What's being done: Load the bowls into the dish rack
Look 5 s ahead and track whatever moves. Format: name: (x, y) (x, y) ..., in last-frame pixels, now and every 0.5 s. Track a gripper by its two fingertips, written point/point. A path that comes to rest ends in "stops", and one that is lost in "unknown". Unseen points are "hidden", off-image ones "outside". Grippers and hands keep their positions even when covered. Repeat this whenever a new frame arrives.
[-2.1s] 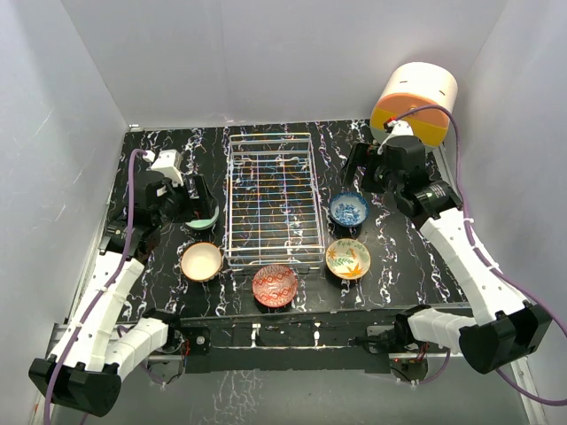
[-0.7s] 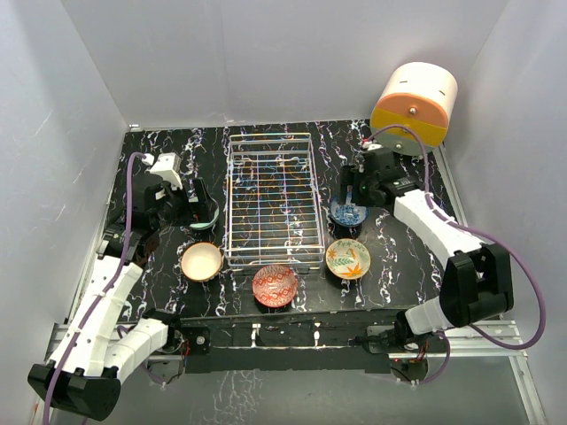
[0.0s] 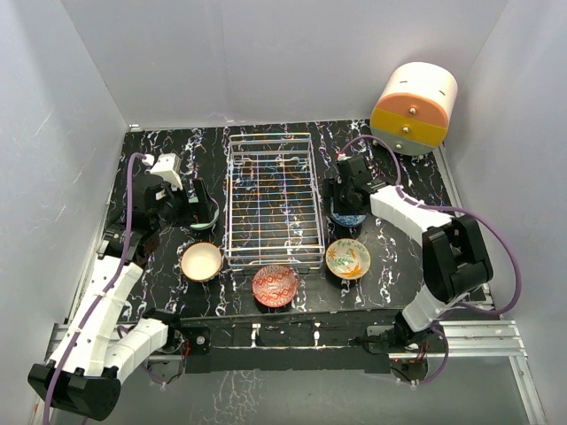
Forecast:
blue and white patterned bowl: (348, 210) (353, 210) (361, 210) (366, 200) (330, 160) (270, 156) (244, 175) (240, 183) (244, 185) (251, 185) (260, 186)
robot's left gripper: (185, 208)/(216, 205) (185, 208)/(216, 206) (185, 210)/(215, 208) (183, 212)/(213, 209) (181, 214)/(212, 211) (174, 209)/(206, 206) (168, 210)/(201, 207) (167, 211)/(200, 208) stops
robot's right gripper: (325, 213)/(346, 212) (330, 216)/(345, 216) (343, 211)/(346, 211) (352, 197)/(354, 197) (317, 148)/(319, 148) (261, 145)/(262, 146) (242, 169)/(242, 170) (242, 174)/(243, 175) (246, 175)/(247, 176) (251, 176)/(252, 177) (266, 177)/(267, 179)

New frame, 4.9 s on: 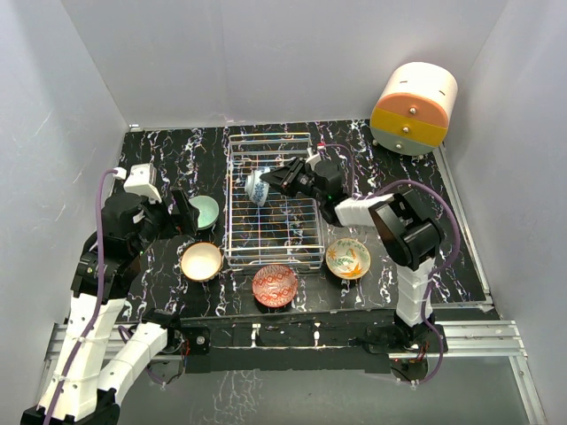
blue and white patterned bowl: (258, 186) (266, 188) (266, 189) (260, 197) (260, 197) (260, 197) (258, 193) (254, 178) (252, 168) stops
robot's left gripper: (164, 214)/(198, 210) (164, 215)/(198, 211) (165, 215)/(198, 212) (166, 217)/(199, 214) (165, 217)/(199, 214) (165, 217)/(199, 214) (164, 218)/(198, 215) (164, 218)/(198, 215) (162, 218)/(196, 214) (163, 218)/(197, 214) (174, 221)/(205, 216)
robot's right gripper: (263, 177)/(264, 179) (275, 180)/(277, 183) (280, 182)/(283, 186) (283, 188)/(288, 192) (261, 180)/(272, 181) (271, 203)/(284, 201) (265, 208)/(278, 204) (255, 190)/(267, 187) (254, 180)/(266, 178) (251, 179)/(263, 177) (263, 158)/(283, 154)

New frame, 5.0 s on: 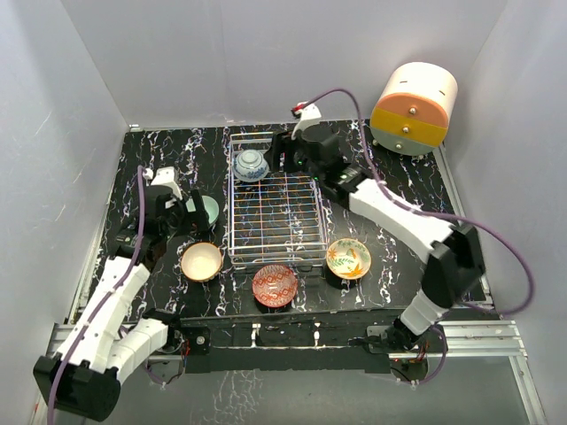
pale green bowl: (201, 212) (201, 212) (201, 212) hidden hidden hidden hidden (190, 219) (190, 219) (188, 220) hidden
robot's left gripper: (175, 220)/(206, 215) (189, 220)/(211, 215) (201, 216)/(218, 213) (206, 221)/(217, 219) (207, 216)/(213, 215) (206, 215)/(211, 214) (194, 227)/(210, 224) (198, 218)/(205, 218) (198, 221)/(205, 221) (200, 220)/(201, 220) (200, 159)/(201, 158)
robot's right gripper: (266, 155)/(286, 151) (301, 174)/(323, 170) (307, 179)/(330, 175) (313, 176)/(336, 173) (318, 175)/(342, 171) (324, 173)/(347, 170) (324, 174)/(347, 171) (326, 176)/(349, 174) (329, 175)/(352, 173) (330, 175)/(353, 173) (335, 172)/(360, 171)

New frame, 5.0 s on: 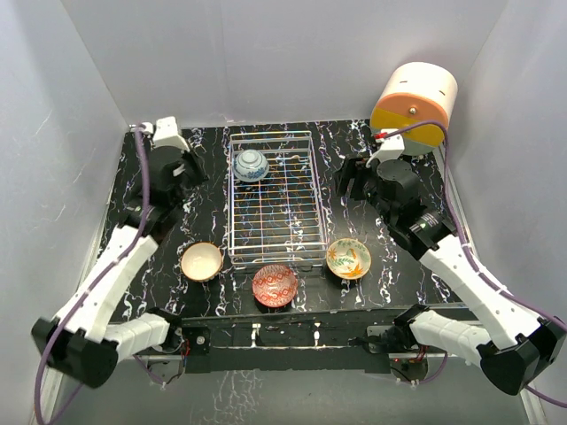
pale green bowl: hidden (253, 162) (287, 167) (303, 183) (301, 189) (290, 191) (288, 192) (298, 189) (299, 192) stops
robot's left gripper: (199, 160)/(201, 159) (259, 158)/(260, 158) (288, 159)/(288, 159) (303, 175)/(304, 174) (303, 180)/(303, 179) (295, 189)/(297, 186) (290, 184)/(290, 184) (299, 179)/(299, 178) (297, 183)/(298, 182) (292, 190)/(292, 185) (286, 199)/(291, 190)
robot's right gripper: (335, 172)/(359, 171) (344, 174)/(369, 174) (351, 175)/(378, 176) stops

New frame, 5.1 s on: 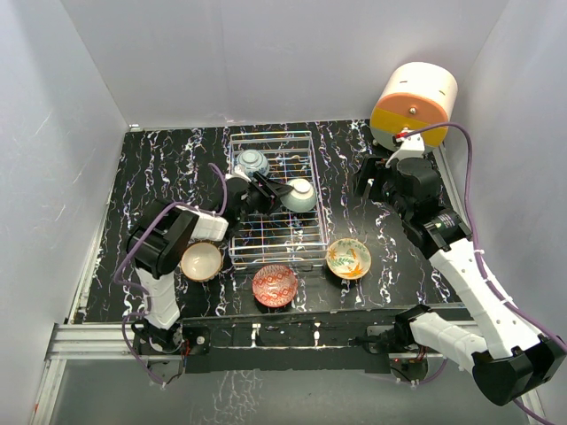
pale green bowl: (299, 195) (298, 195) (298, 195) (298, 195) (298, 195) (298, 195) (298, 195) (297, 194) (295, 190) (289, 175) (293, 166)
robot's left gripper: (285, 199)/(290, 189) (270, 202)/(281, 193) (260, 190)/(276, 184) (210, 184)/(234, 180) (182, 209)/(207, 203) (178, 220)/(202, 213) (178, 223)/(202, 217) (175, 227)/(199, 220) (171, 229)/(195, 222) (168, 231)/(193, 224) (167, 232)/(192, 224)
robot's right gripper: (353, 175)/(379, 176) (353, 176)/(378, 176) (336, 180)/(361, 178) (294, 191)/(320, 185) (286, 195)/(312, 190) (283, 190)/(309, 185) (286, 187)/(308, 182) (287, 188)/(307, 183) (289, 183)/(304, 180) (281, 167)/(295, 164) (288, 158)/(303, 155)

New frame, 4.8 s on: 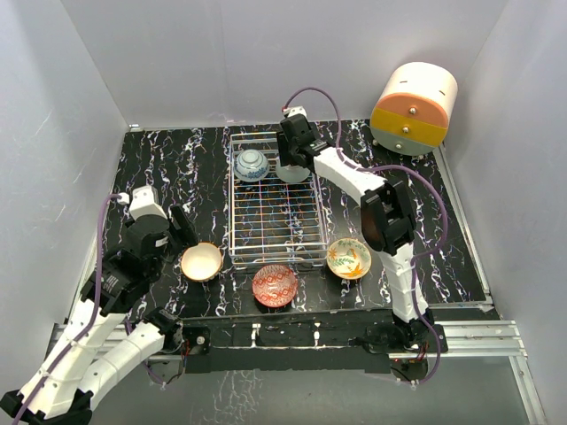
robot's left gripper: (167, 232)/(192, 224) (167, 232)/(192, 224) (170, 231)/(199, 224) (182, 226)/(214, 222) (185, 229)/(217, 225) (185, 235)/(216, 230) (180, 238)/(211, 233) (180, 241)/(211, 235) stops
robot's right gripper: (286, 159)/(301, 156) (285, 157)/(307, 153) (283, 151)/(310, 146) (329, 167)/(360, 168) (344, 240)/(375, 243) (341, 265)/(370, 268) (345, 261)/(375, 269) (323, 266)/(351, 266) (324, 269)/(351, 270) (326, 270)/(353, 271) (330, 269)/(356, 269)

